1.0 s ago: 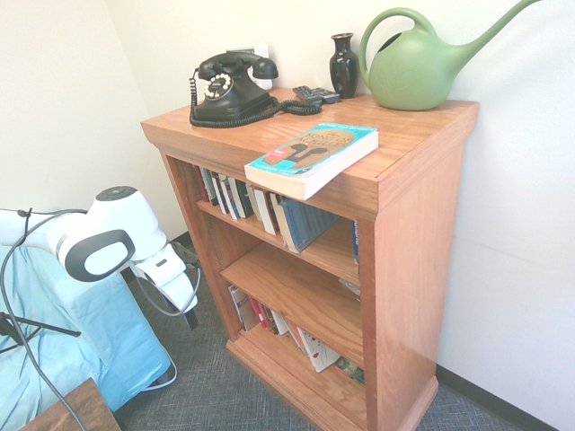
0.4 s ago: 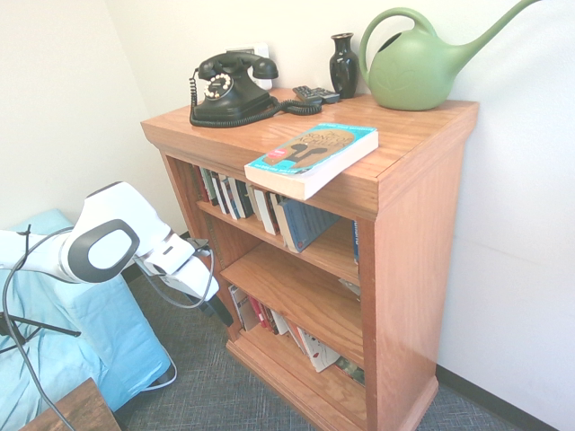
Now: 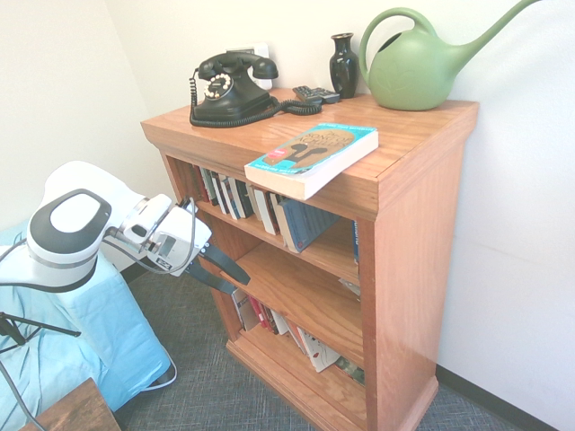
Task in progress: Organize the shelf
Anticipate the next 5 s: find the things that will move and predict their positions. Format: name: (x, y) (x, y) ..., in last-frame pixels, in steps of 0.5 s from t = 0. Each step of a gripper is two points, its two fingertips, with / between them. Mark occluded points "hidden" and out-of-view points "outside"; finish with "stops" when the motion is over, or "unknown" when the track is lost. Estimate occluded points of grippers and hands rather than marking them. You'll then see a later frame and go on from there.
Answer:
turquoise and gold paperback book: (313, 158) (313, 158) (313, 158) (313, 158) (313, 158) (313, 158) (313, 158) (309, 153) (284, 147) (242, 186) (215, 242)
gripper: (245, 279)/(230, 289) (246, 208)/(244, 238) (241, 157)/(245, 194) (282, 153)/(282, 189) (300, 150)/(299, 187) (302, 152)/(300, 188) (299, 154)/(298, 171) (298, 155)/(298, 161) (272, 134)/(272, 139) (212, 197)/(212, 199) (195, 253)/(194, 253)

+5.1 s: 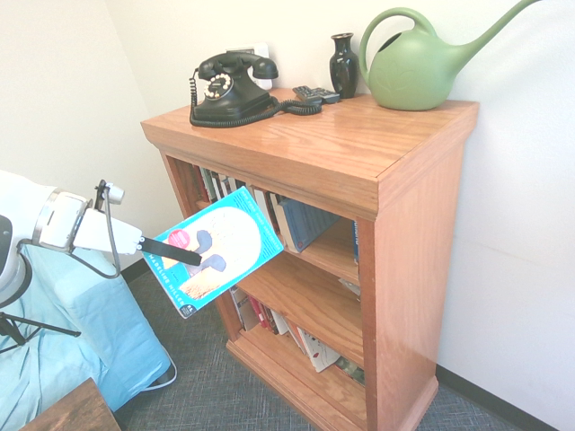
turquoise and gold paperback book: (213, 252) (230, 275) (259, 277) (271, 256) (282, 243) (293, 241) (302, 236) (308, 227) (310, 225) (307, 233) (304, 233)
gripper: (196, 261)/(195, 261) (217, 282)/(215, 280) (246, 280)/(243, 278) (262, 261)/(259, 259) (268, 249)/(265, 247) (278, 247)/(275, 245) (287, 238)/(283, 236) (294, 231)/(290, 229) (296, 228)/(293, 226) (299, 230)/(290, 225) (279, 238)/(263, 228)

